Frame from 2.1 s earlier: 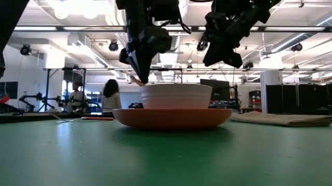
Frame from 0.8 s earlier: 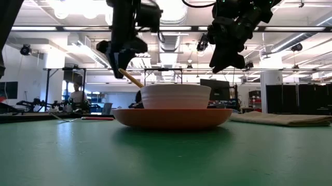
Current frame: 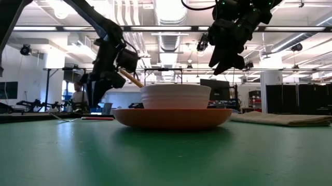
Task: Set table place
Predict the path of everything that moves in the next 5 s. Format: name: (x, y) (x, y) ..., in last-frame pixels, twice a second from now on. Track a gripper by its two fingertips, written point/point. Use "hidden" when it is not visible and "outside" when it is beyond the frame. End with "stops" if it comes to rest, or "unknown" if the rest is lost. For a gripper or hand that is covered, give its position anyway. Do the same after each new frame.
fork with red handle: (84, 118) (84, 118) (85, 118) (86, 118) (87, 118) (88, 118) (119, 97) (147, 73) (158, 67) (164, 71) (167, 70)
robot's left gripper: (92, 108)/(95, 108) (85, 109)/(88, 109) (71, 119)/(74, 119) (81, 121)/(84, 121) (85, 125)/(88, 124) (86, 124)/(86, 124) (118, 100)/(118, 100) (145, 77)/(145, 77) (158, 69)/(158, 69) (164, 74)/(164, 74) (166, 73)/(166, 73)
robot's right gripper: (211, 68)/(214, 75) (206, 67)/(211, 74) (204, 67)/(210, 74) (204, 67)/(210, 74) (205, 69)/(211, 75) (206, 70)/(212, 76) (208, 71)/(214, 77) (195, 56)/(200, 65) (193, 49)/(197, 60) (189, 51)/(194, 62) (187, 56)/(192, 66)

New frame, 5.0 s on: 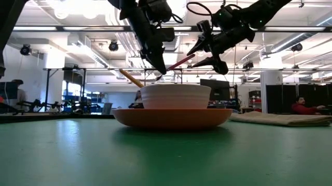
fork with red handle: (167, 70) (168, 74) (168, 74) (171, 77) (179, 83) (194, 85) (215, 85) (236, 84) (248, 89) (259, 108) (266, 117)
robot's left gripper: (166, 73)/(166, 73) (167, 77)/(167, 77) (168, 77)/(168, 77) (167, 76)/(167, 76) (168, 76)/(168, 76) (167, 78)/(167, 78) (167, 78)/(167, 78) (168, 77)/(168, 77) (170, 76)/(170, 76) stops
robot's right gripper: (187, 56)/(192, 66) (188, 58)/(191, 64) (188, 58)/(191, 63) (190, 62)/(190, 63) (192, 65)/(193, 65) (210, 69)/(210, 69) (236, 56)/(236, 56) (259, 54)/(259, 54) (259, 62)/(259, 62) (267, 78)/(268, 78) (291, 71)/(292, 71)

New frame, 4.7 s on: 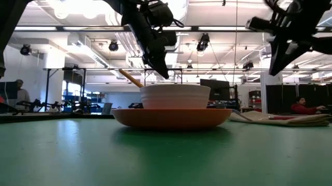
fork with red handle: (266, 117) (266, 117) (266, 117) (267, 117) (268, 117) (270, 116) (274, 117) (278, 117) (279, 117) (278, 116) (268, 100)
robot's left gripper: (169, 78)/(169, 78) (173, 75)/(173, 75) (163, 69)/(163, 69) (161, 64)/(161, 64) (161, 64)/(161, 64) (160, 64)/(160, 64) (160, 65)/(160, 65) (159, 67)/(159, 67) (156, 71)/(156, 71) stops
robot's right gripper: (272, 76)/(272, 76) (289, 75)/(294, 75) (278, 93)/(278, 93) (270, 116)/(267, 116) (274, 120)/(272, 119) (274, 119)/(273, 118) (274, 99)/(274, 99) (270, 96)/(271, 97) (269, 115)/(272, 114) (274, 122)/(274, 122) (270, 109)/(271, 109)

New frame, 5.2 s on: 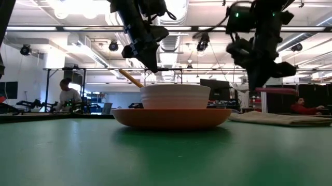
fork with red handle: (261, 90) (250, 107) (244, 114) (243, 122) (245, 123) (250, 124) stops
robot's left gripper: (157, 72)/(157, 72) (157, 72)/(157, 72) (156, 73)/(156, 73) (156, 73)/(156, 73) (156, 73)/(156, 73) (157, 73)/(157, 73) (159, 71)/(159, 71) (161, 9)/(161, 9) outside outside outside
robot's right gripper: (255, 93)/(256, 94) (245, 111)/(247, 112) (237, 116)/(241, 117) (236, 116)/(243, 118) (240, 119)/(249, 121) (245, 122)/(253, 124) (235, 109)/(243, 111) (225, 32)/(229, 35) outside outside outside

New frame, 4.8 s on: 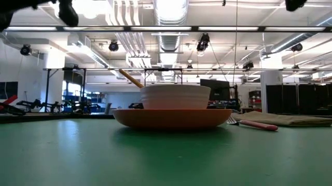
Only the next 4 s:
robot's left gripper: outside outside (81, 25)/(81, 25) (84, 43)/(84, 43) stops
robot's right gripper: outside outside outside (288, 8)/(279, 14) (280, 24)/(272, 29) stops

